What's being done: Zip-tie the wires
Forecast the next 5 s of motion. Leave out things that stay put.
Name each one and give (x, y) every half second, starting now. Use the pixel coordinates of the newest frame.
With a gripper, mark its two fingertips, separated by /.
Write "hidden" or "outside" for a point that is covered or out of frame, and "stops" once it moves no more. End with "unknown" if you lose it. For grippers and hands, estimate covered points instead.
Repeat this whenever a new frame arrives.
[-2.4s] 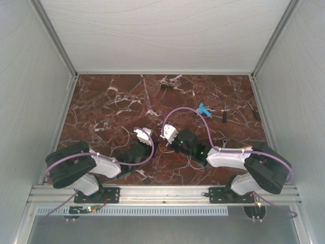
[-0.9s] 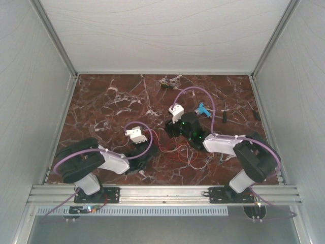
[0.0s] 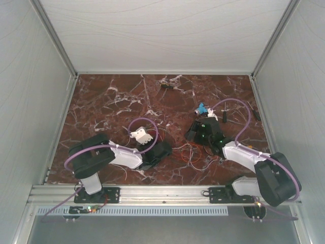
robot's left gripper: (158, 140)/(158, 140) (161, 141)/(161, 141) (161, 141)/(161, 141) (162, 141)/(162, 141) (162, 142)/(162, 142) (162, 144)/(163, 144) (164, 143)/(164, 143) (166, 142)/(166, 143) (163, 146)/(163, 146) (162, 148)/(162, 148) (161, 149)/(161, 149)
robot's right gripper: (185, 135)/(196, 138) (186, 131)/(195, 135) (184, 135)/(190, 138) (180, 140)/(185, 143) (182, 143)/(183, 144) (177, 129)/(178, 129) (170, 134)/(171, 134) (168, 148)/(168, 147) (164, 151)/(165, 149) (163, 153)/(163, 151) (161, 154)/(162, 153)

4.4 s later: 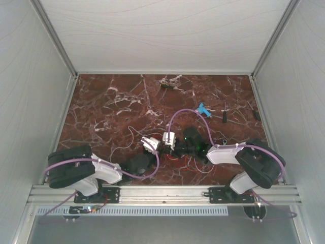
black zip tie: hidden hidden hidden hidden hidden hidden hidden hidden (178, 163) (173, 149) (174, 148)
robot's left gripper: (163, 148)/(163, 148) (162, 148)/(162, 149) (158, 150)/(160, 151) (159, 149)/(161, 151) (160, 149)/(163, 151) (161, 150)/(164, 152) (161, 149)/(164, 152) (162, 149)/(164, 150) (161, 150)/(164, 151) (162, 152)/(167, 155) (164, 159)/(171, 165)
robot's right gripper: (163, 152)/(163, 151) (162, 154)/(162, 153) (161, 154)/(161, 153) (160, 155)/(160, 154) (160, 155)/(160, 154) (161, 156)/(161, 155) (161, 155)/(161, 154) (160, 154)/(160, 153) (161, 152)/(162, 151) (170, 134)/(170, 133) (174, 135)/(175, 135)

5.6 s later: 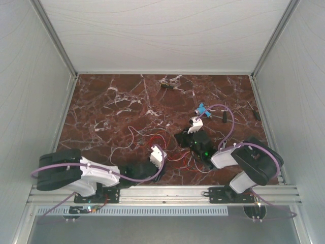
robot's right gripper: (175, 135)/(175, 134) (175, 135)/(176, 135) (175, 134)/(176, 134) (175, 132)/(182, 130) (177, 138)/(182, 136) (176, 140)/(178, 140) stops

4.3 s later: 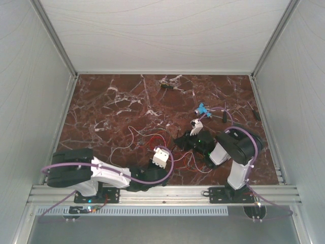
black zip tie: (173, 148) (172, 148) (171, 148) (170, 148) (170, 148) (172, 145) (173, 142) stops
robot's left gripper: (163, 167)/(163, 168) (159, 166)/(165, 170) (151, 164)/(160, 168) (145, 166)/(152, 166) (149, 165)/(156, 164) (152, 166)/(159, 164) (156, 160)/(162, 158) (159, 158)/(164, 157) (160, 159)/(163, 159) (164, 159)/(164, 159) (159, 157)/(159, 157)

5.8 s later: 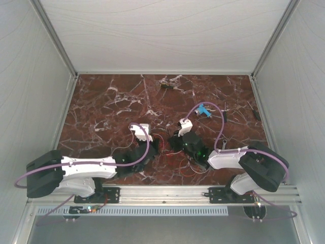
red and white wire bundle: (166, 152) (164, 152) (164, 152) (163, 152) (163, 152) (162, 152) (161, 153) stops
black zip tie: (170, 139) (165, 141) (163, 141) (162, 141) (161, 142) (161, 143) (160, 148) hidden hidden (155, 157) (155, 159)
robot's left gripper: (158, 138)/(158, 138) (159, 133)/(159, 133) (159, 133)/(159, 133) (160, 130)/(160, 130) (160, 131)/(160, 131) (159, 132)/(159, 132) (154, 142)/(155, 142) (149, 148)/(155, 149) (140, 156)/(159, 154) (125, 172)/(140, 166) (136, 170)/(150, 167)
robot's right gripper: (168, 139)/(169, 139) (162, 141)/(162, 141) (159, 142)/(160, 141) (159, 142)/(159, 142) (158, 143)/(159, 143) (158, 142)/(159, 142) (160, 149)/(160, 148) (155, 149)/(156, 149) (157, 147)/(158, 147) (158, 146)/(159, 146) (159, 144)/(160, 145)

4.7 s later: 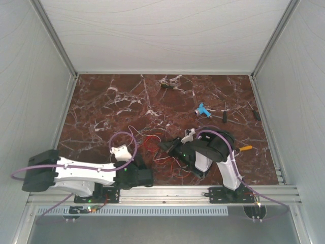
robot's left gripper: (130, 173)/(145, 166) (138, 165)/(150, 166) (148, 165)/(154, 169) (151, 173)/(156, 175) (155, 175)/(158, 176) (157, 175)/(157, 175) (157, 172)/(157, 172) (158, 169)/(158, 169) (158, 170)/(158, 170) (156, 169)/(156, 169) (156, 165)/(156, 164)
robot's right gripper: (159, 145)/(160, 146) (158, 145)/(158, 146) (157, 147)/(157, 147) (158, 147)/(158, 147) (158, 147)/(158, 147) (158, 147)/(158, 147) (160, 147)/(160, 147) (162, 143)/(163, 142) (156, 139)/(157, 138) (154, 148)/(154, 147) (153, 146)/(154, 145)

